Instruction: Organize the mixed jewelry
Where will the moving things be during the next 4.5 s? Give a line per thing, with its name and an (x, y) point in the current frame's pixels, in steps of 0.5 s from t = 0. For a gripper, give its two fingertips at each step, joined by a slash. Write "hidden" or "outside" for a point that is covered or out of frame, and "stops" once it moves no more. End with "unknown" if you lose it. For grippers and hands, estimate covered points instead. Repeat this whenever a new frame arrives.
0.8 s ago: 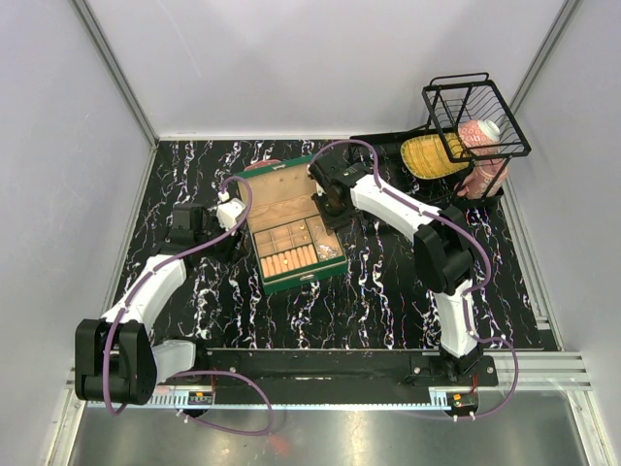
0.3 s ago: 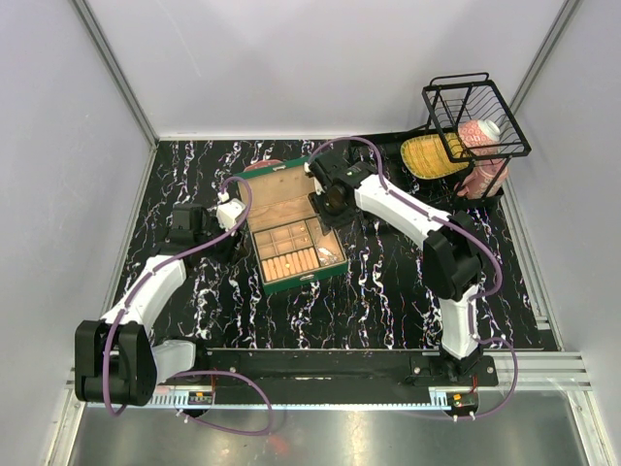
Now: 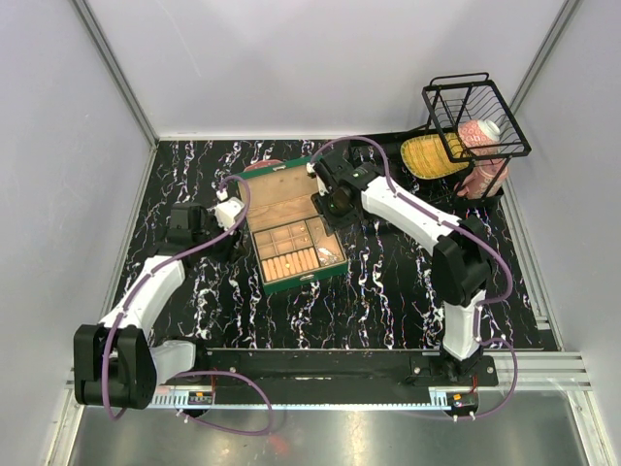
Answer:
green jewelry box with hinged lid: (290, 224) (290, 224) (290, 224) (292, 226) (295, 240) (297, 245) stops
robot's left gripper: (235, 243)/(246, 251) (220, 220)/(238, 230) (225, 186)/(247, 199) (248, 184)/(263, 198) (248, 202)/(263, 223) (259, 218)/(273, 243) (288, 230)/(303, 255) (295, 234)/(310, 261) (268, 204)/(292, 227) (204, 151)/(239, 160)
robot's right gripper: (329, 234)/(339, 229) (335, 229)/(352, 219) (340, 224)/(367, 206) (350, 224)/(377, 208) (355, 222)/(383, 206) (364, 216)/(392, 202) (374, 211)/(405, 198) (380, 211)/(411, 199) (392, 201)/(425, 190) (415, 171)/(453, 163)

